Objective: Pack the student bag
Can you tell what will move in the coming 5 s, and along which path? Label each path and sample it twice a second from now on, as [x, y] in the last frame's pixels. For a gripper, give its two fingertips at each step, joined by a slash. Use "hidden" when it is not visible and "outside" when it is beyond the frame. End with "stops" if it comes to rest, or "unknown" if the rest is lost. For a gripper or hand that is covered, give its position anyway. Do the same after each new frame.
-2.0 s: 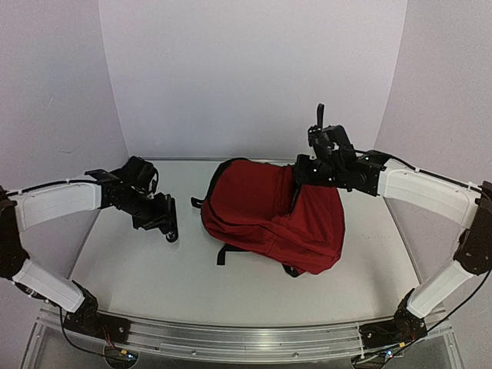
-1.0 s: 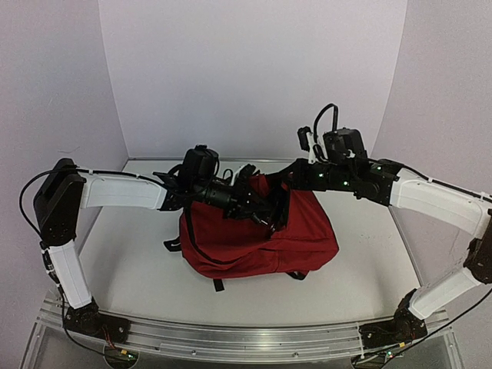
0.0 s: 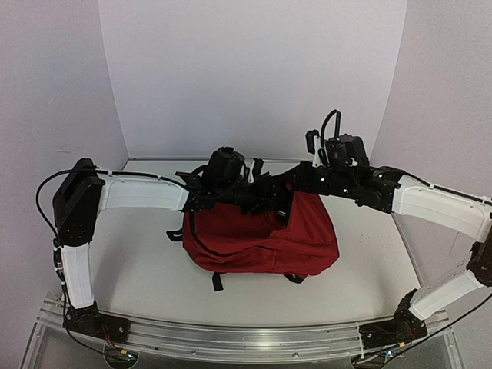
robot's left gripper: [276, 205]/[288, 196] [273, 204]/[283, 200] [294, 216]/[298, 215] [250, 200]/[272, 197] [166, 218]/[197, 209] [180, 221]/[196, 216] [191, 219]/[193, 218] stops
robot's right gripper: [287, 175]/[288, 175] [288, 175]/[288, 175] [288, 175]/[289, 176] [290, 179]/[290, 179] [273, 210]/[275, 210] [268, 184]/[285, 187] [271, 172]/[283, 181] [262, 175]/[272, 187] [263, 175]/[266, 182] [262, 169]/[262, 169] [267, 173]/[270, 179]

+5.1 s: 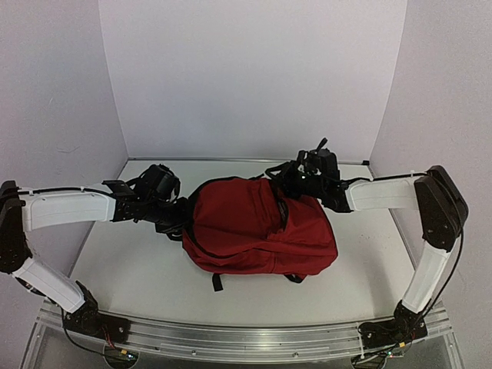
red backpack: [258, 227] [258, 227] [258, 227] [247, 228] [236, 230] [224, 232] stops
robot's left gripper: [191, 222]/[192, 222] [190, 222]/[190, 222] [189, 222]/[190, 222] [189, 223]/[190, 222] [179, 218]/[179, 218] [171, 198]/[171, 198] [162, 174]/[183, 169] [201, 195]/[224, 190] [219, 195]/[237, 190] [227, 192]/[241, 187] [231, 196]/[242, 192]
robot's right gripper: [268, 172]/[273, 180] [270, 173]/[278, 183] [260, 176]/[265, 184] [261, 177]/[261, 178] [262, 174]/[262, 174] [242, 189]/[245, 192] [266, 166]/[280, 174] [260, 196]/[268, 201] [254, 201]/[260, 204] [247, 204]/[250, 205] [237, 212]/[237, 212]

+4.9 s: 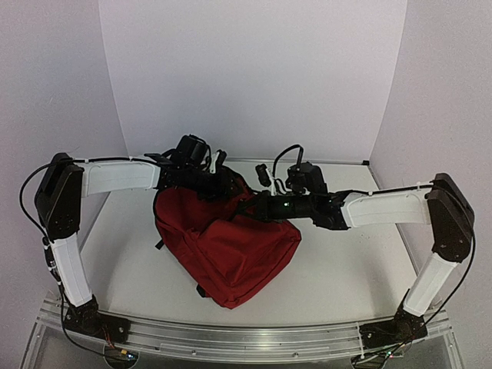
robot's left gripper: [231, 196]/[242, 192] [230, 196]/[241, 192] [222, 188]/[235, 182] [211, 187]/[228, 182] [225, 205]/[240, 202] [222, 203]/[237, 200] [219, 200]/[234, 197] [223, 202]/[240, 194] [229, 200]/[243, 188] [242, 199]/[250, 187] [245, 197]/[246, 196]
robot's right gripper: [238, 211]/[238, 211] [226, 220]/[226, 220] [202, 232]/[215, 231] [247, 183]/[263, 186] [252, 207]/[265, 210] [253, 206]/[259, 207] [256, 204]/[257, 204] [255, 196]/[256, 196] [241, 201]/[241, 201] stops

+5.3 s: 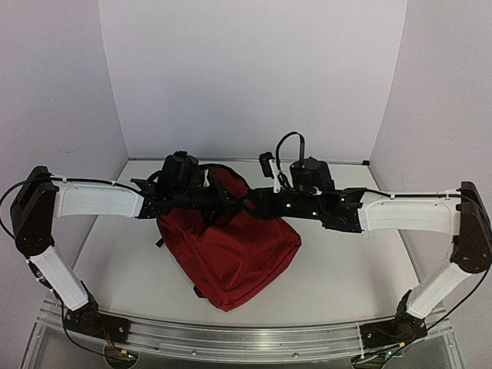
robot's left gripper: [243, 203]/[243, 203] [238, 204]/[239, 204] [238, 206]/[238, 205] [234, 204]/[234, 203] [228, 209]/[228, 208] [226, 217]/[226, 217] [227, 217]/[227, 216] [227, 217]/[227, 216] [225, 215]/[225, 214] [222, 214]/[222, 213] [225, 217]/[226, 217]
robot's right gripper: [239, 201]/[252, 199] [249, 203]/[262, 200] [249, 206]/[255, 204] [250, 201]/[251, 201] [247, 203]/[247, 203] [246, 181]/[255, 182] [231, 197]/[243, 197] [234, 198]/[235, 198] [241, 194]/[242, 194] [240, 192]/[242, 192] [234, 187]/[247, 189]

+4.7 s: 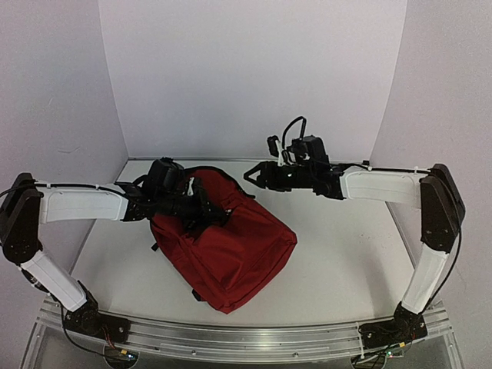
robot's right gripper: [245, 178]/[257, 180] [229, 202]/[242, 201] [234, 202]/[235, 202] [262, 170]/[263, 170] [239, 183]/[255, 182] [227, 198]/[238, 196] [227, 203]/[232, 203] [232, 200]/[233, 200] [233, 194]/[235, 194] [229, 194]/[229, 194] [234, 193]/[235, 194]

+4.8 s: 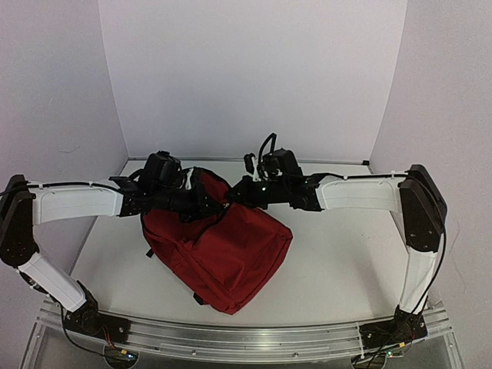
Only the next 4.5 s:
red backpack: [214, 237] [215, 237] [215, 237] [215, 237] [215, 237] [215, 237] [215, 237] [214, 236] [216, 234] [221, 227]
robot's left gripper: [222, 212]/[222, 211] [226, 213]/[226, 213] [232, 205]/[232, 204] [240, 199]/[241, 199] [234, 210]/[234, 210] [232, 212]/[233, 211] [231, 213]/[231, 213] [230, 213]/[230, 213] [230, 222]/[231, 221] [220, 221]/[220, 221]
robot's right gripper: [231, 194]/[232, 194] [235, 193]/[236, 193] [235, 179]/[246, 183] [272, 182]/[294, 185] [238, 216]/[256, 208] [242, 198]/[246, 197] [231, 204]/[243, 199] [233, 203]/[233, 202] [243, 192]/[244, 192] [252, 182]/[253, 182]

